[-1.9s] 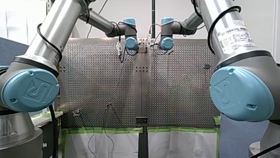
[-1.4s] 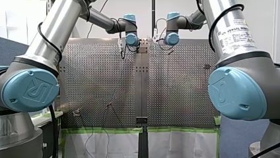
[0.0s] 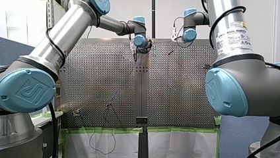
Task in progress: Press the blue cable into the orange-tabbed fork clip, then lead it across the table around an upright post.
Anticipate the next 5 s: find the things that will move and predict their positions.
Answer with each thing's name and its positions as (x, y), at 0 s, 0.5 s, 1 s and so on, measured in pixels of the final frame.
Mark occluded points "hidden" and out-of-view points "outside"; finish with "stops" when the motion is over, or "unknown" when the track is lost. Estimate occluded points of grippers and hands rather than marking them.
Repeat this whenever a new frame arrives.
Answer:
blue cable: (118, 97) (120, 96) (122, 96) (122, 97) (123, 98) (123, 98) (124, 98) (126, 97) (130, 96) (134, 94) (138, 93)
robot's left gripper: (150, 44) (153, 45) (156, 52) (157, 55) (156, 58) (155, 60) (155, 61) (153, 64) stops
robot's right gripper: (184, 38) (189, 40) (192, 42) (194, 47) (193, 60) (192, 64) (192, 70) (192, 83) (195, 94) (202, 99) (208, 110)

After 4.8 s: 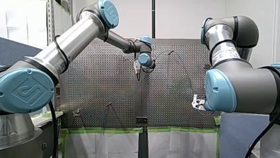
blue cable: (136, 93) (139, 92) (141, 91) stops
robot's left gripper: (153, 65) (153, 65) (152, 65) (152, 65) (150, 68) (153, 68) (154, 66) (155, 61) (161, 53) (166, 39) (163, 50)
robot's right gripper: (206, 106) (211, 112) (215, 113) (214, 115) stops

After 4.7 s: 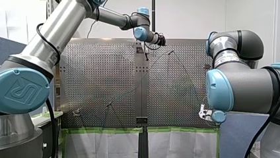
robot's left gripper: (165, 41) (162, 52) (163, 50) (165, 48) (167, 46) (166, 47) (163, 48) (163, 48) (163, 48) (163, 48) (161, 46)

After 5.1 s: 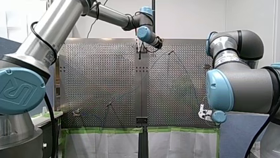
robot's left gripper: (161, 45) (158, 36) (154, 27) (149, 18) (144, 14) (141, 26) (140, 40) (137, 53) (136, 69) (132, 76) (132, 77)

